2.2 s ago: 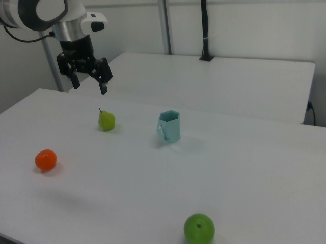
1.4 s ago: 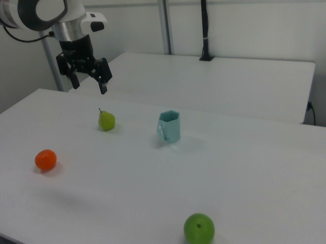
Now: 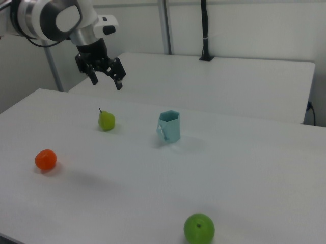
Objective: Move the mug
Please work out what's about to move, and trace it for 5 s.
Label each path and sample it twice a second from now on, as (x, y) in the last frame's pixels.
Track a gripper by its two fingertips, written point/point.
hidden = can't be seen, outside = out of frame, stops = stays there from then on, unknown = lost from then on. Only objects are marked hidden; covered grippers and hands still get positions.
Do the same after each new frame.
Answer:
light teal hexagonal mug: (169, 127) (169, 127) (169, 127) (169, 127) (169, 127) (169, 127) (169, 127) (170, 126) (172, 124) (173, 112) (169, 99)
gripper: (120, 88)/(98, 84) (139, 100)/(119, 96) (156, 117)/(139, 112) (160, 125)/(145, 120) (165, 133)/(150, 128) (170, 137)/(155, 133) (171, 138)/(159, 134) (169, 137)/(163, 136) (169, 137)/(165, 135) (171, 132)/(167, 130) (167, 109)/(163, 108)

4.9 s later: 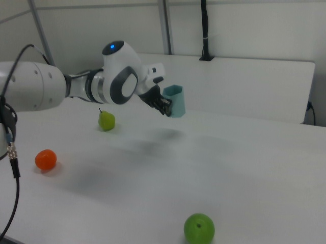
light teal hexagonal mug: (174, 101) (150, 89) (128, 102) (106, 131) (106, 147) (110, 160) (115, 172) (115, 172) (115, 172) (113, 175) (113, 175)
gripper: (170, 115)/(165, 114) (146, 93)/(142, 91) (113, 108)/(108, 106) (96, 142)/(90, 140) (98, 169)/(92, 168) (104, 186)/(99, 186) (111, 186)/(105, 185) (111, 186)/(106, 185) (111, 186)/(106, 185) (115, 198)/(98, 195) (115, 194)/(92, 190)

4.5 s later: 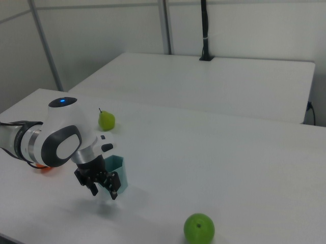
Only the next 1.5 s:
gripper: (115, 198)/(98, 195) (114, 193)/(92, 189) (97, 128)/(73, 124) (84, 93)/(63, 86)

